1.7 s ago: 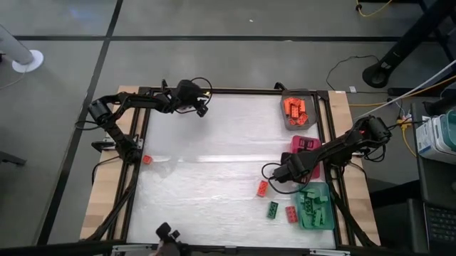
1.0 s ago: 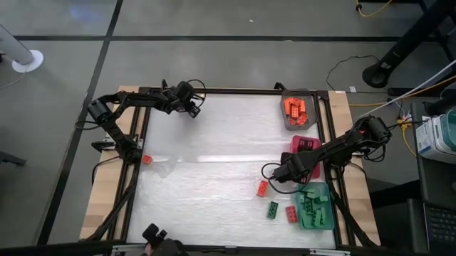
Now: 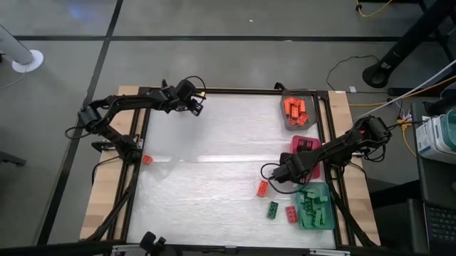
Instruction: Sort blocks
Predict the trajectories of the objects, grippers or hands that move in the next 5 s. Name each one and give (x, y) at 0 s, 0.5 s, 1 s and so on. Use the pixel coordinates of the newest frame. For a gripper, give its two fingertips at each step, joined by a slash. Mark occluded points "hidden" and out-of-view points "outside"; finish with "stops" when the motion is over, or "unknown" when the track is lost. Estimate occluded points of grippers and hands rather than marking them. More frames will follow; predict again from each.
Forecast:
long red block: hidden hidden hidden hidden hidden hidden hidden (209, 139) (218, 152) (229, 172) (232, 179)
robot's left gripper: (189, 98)/(194, 102) (179, 101)/(185, 103) (177, 101)/(183, 103) (177, 101)/(183, 103) (177, 104)/(183, 106) (180, 103)/(185, 106) (187, 115)/(190, 116) (202, 134)/(203, 135) (218, 153)/(218, 155) (227, 174)/(226, 177) (229, 181)/(227, 183)
robot's right gripper: (300, 165)/(303, 153) (299, 167)/(301, 154) (299, 167)/(301, 154) (299, 167)/(301, 154) (298, 167)/(301, 154) (297, 167)/(300, 155) (293, 169)/(296, 157) (285, 170)/(288, 157) (258, 176)/(259, 162) (235, 176)/(234, 161) (232, 182)/(231, 168)

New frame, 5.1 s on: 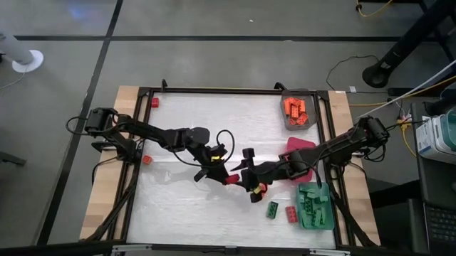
long red block: (232, 179) (234, 182) (244, 184) (264, 184) hidden hidden hidden hidden hidden hidden hidden
robot's left gripper: (229, 181)/(227, 183) (231, 180)/(228, 186) (230, 166)/(228, 172) (221, 148)/(222, 152) (221, 139)/(222, 144) (218, 145)/(219, 150) (171, 165)/(172, 172) (153, 156)/(160, 162) (146, 157)/(155, 161) (149, 162)/(158, 165) (151, 162)/(160, 163)
robot's right gripper: (232, 181)/(230, 170) (233, 183)/(232, 178) (245, 186)/(244, 180) (276, 177)/(277, 171) (297, 163)/(298, 158) (297, 164)/(299, 156) (295, 167)/(298, 155) (286, 170)/(290, 158) stops

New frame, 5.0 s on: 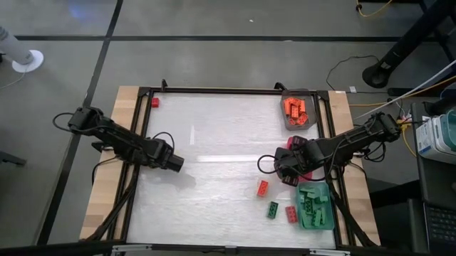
robot's left gripper: (151, 162)/(160, 163) (148, 165)/(156, 169) (146, 168)/(149, 176) (151, 158)/(150, 167) (148, 155)/(145, 164) (149, 157)/(147, 163) (149, 160)/(149, 160) (159, 165)/(159, 165) (151, 156)/(151, 159) (146, 153)/(146, 162) (144, 156)/(145, 163)

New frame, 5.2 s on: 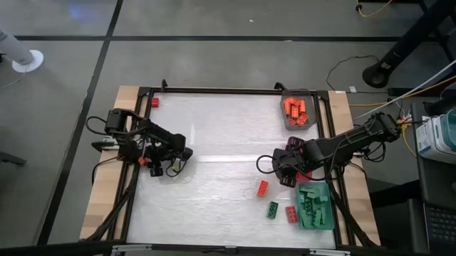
small orange block: (142, 161) (151, 164) hidden (261, 129) (274, 115) (285, 100) (285, 98) (285, 103) (287, 105) (286, 99) hidden
robot's left gripper: (144, 158)/(145, 164) (149, 164)/(150, 167) (177, 164)/(178, 167) (248, 150)/(248, 153) (274, 112)/(275, 115) (288, 96)/(289, 99) (285, 98)/(286, 101) (286, 102)/(289, 107) (288, 106)/(290, 111) (289, 104)/(292, 109) (287, 97)/(290, 102)
robot's right gripper: (281, 169)/(284, 157) (281, 169)/(284, 157) (285, 168)/(287, 156) (291, 170)/(293, 158) (299, 178)/(302, 166) (299, 179)/(303, 167) (298, 178)/(302, 166) (290, 161)/(295, 150) (296, 120)/(306, 112) (289, 104)/(299, 97) (289, 102)/(298, 96)

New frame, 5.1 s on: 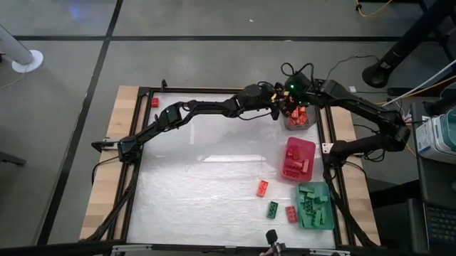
small red block: (155, 102) (155, 102) (155, 102) (155, 102) (155, 102) (155, 102) (155, 102) (155, 102) (155, 103) (160, 110) (170, 117)
robot's left gripper: (287, 96)/(289, 101) (286, 98)/(289, 103) (288, 99)/(290, 104) (289, 100)/(290, 104) (284, 101)/(285, 106) (209, 85)/(214, 90) (169, 97)/(174, 101) (157, 100)/(162, 102) (155, 101)/(160, 104) (160, 109)/(165, 110) (173, 117)/(175, 120)
robot's right gripper: (287, 102)/(296, 95) (284, 101)/(293, 94) (287, 99)/(296, 92) (307, 98)/(317, 92) (303, 103)/(312, 97) (293, 112)/(301, 104) (282, 131)/(288, 121) (276, 143)/(282, 132) stops

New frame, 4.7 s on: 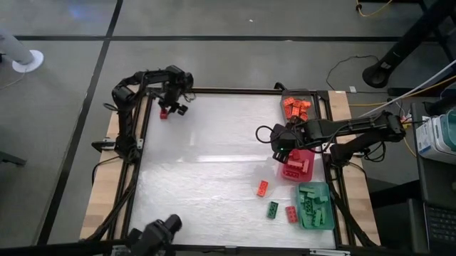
small red block: (164, 114) (174, 119) (174, 119) (174, 119) (176, 118) (178, 117) (180, 116) (181, 117) (205, 143) (229, 169) (249, 190)
robot's left gripper: (165, 113)/(168, 115) (175, 116)/(178, 118) (172, 112)/(176, 115) (166, 113)/(174, 119) (164, 119)/(171, 125) (173, 117)/(180, 122) (177, 115)/(184, 121) (181, 118)/(184, 120) (216, 135)/(219, 136) (250, 176)/(247, 180) (252, 190)/(248, 195)
robot's right gripper: (276, 144)/(282, 133) (276, 144)/(282, 133) (277, 146)/(282, 135) (277, 146)/(282, 135) (277, 146)/(282, 135) (277, 146)/(282, 135) (277, 146)/(282, 135) (278, 156)/(281, 144) (279, 171)/(282, 158) (263, 179)/(264, 165) (251, 196)/(248, 181)

